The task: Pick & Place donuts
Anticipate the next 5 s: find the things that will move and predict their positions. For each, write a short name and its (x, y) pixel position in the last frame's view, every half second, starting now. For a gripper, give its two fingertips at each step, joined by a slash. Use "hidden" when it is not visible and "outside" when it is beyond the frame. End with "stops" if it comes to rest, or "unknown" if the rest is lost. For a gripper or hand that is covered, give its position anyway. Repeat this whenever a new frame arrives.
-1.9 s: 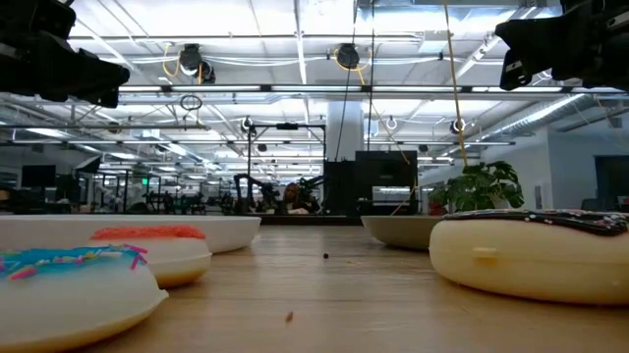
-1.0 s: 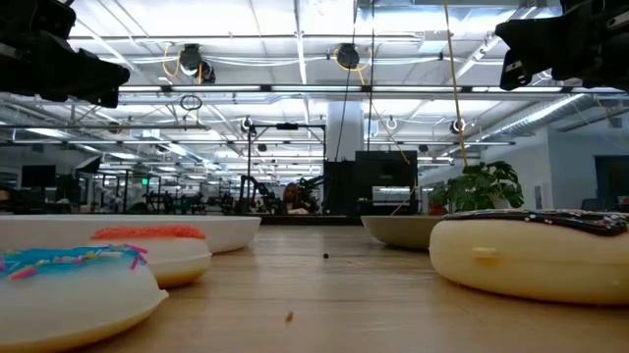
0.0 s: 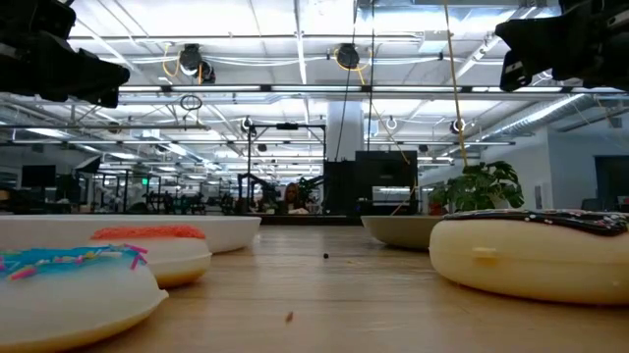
robot's left gripper: (129, 73)/(123, 70) (132, 66)/(127, 60) (129, 69)/(123, 65) (135, 59)/(130, 54) outside outside outside outside outside outside outside
robot's right gripper: (506, 52)/(506, 52) (507, 43)/(507, 43) (508, 31)/(508, 31) (508, 32)/(508, 32) (510, 25)/(510, 25) (507, 39)/(507, 39) stops

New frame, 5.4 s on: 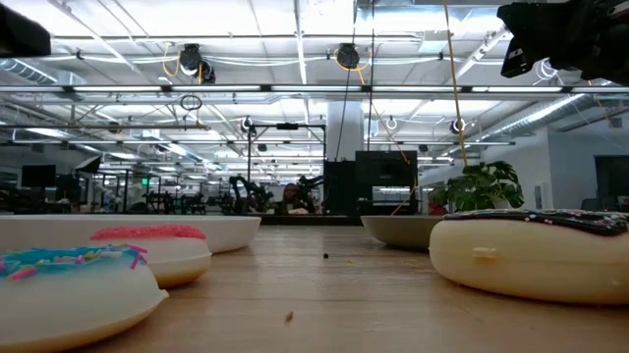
robot's left gripper: outside outside outside outside outside outside outside outside outside outside (110, 67)/(110, 66)

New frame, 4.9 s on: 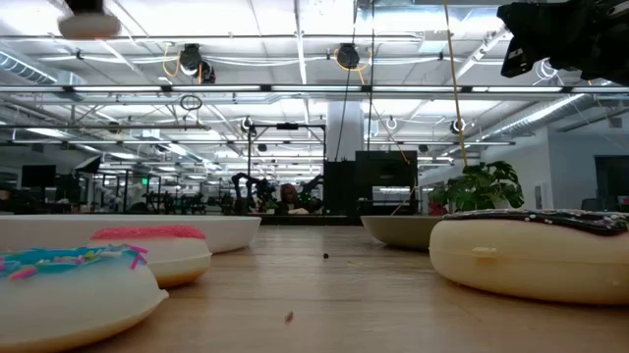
brown-frosted donut: (89, 25) (145, 126) (192, 209) (191, 218) hidden hidden hidden hidden hidden hidden hidden
robot's left gripper: (96, 41)/(96, 40) (171, 148)/(170, 148) (193, 214)/(193, 215) (194, 221)/(186, 223) (207, 157)/(189, 154) outside outside outside outside outside outside
robot's right gripper: (507, 34)/(507, 34) (507, 34)/(507, 34) (507, 34)/(507, 34) (507, 35)/(507, 35) (507, 35)/(507, 35) (507, 35)/(507, 35) (507, 34)/(507, 34) (495, 45)/(495, 45) stops

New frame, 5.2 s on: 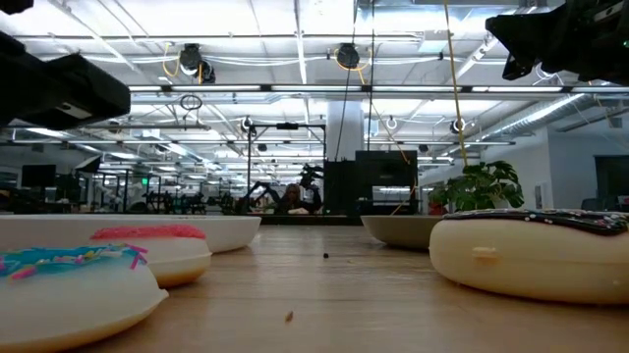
white-frosted donut: hidden hidden hidden hidden hidden (124, 43) (124, 168) (121, 209) (126, 221) stops
robot's left gripper: outside outside outside outside outside (136, 51)/(132, 49) (137, 184)/(134, 183) (136, 221)/(129, 221) (147, 221)/(130, 217) (195, 122)/(178, 102) (139, 48)/(137, 47)

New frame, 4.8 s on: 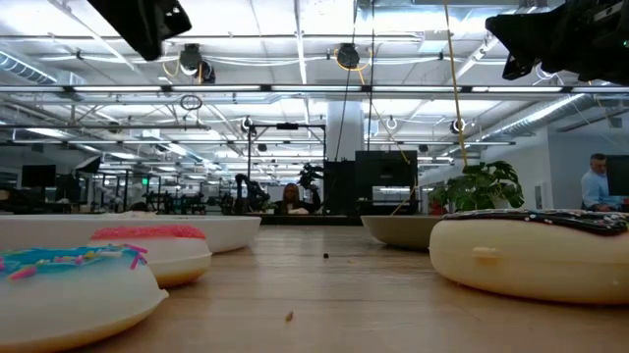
robot's left gripper: (157, 59)/(148, 51) (143, 49)/(142, 48) (132, 81)/(132, 81) (207, 44)/(205, 43) (178, 81)/(176, 79) (198, 74)/(195, 71) (231, 59)/(224, 53) (290, 13)/(285, 2) (238, 82)/(225, 75) (246, 170)/(180, 161) (226, 232)/(172, 239)

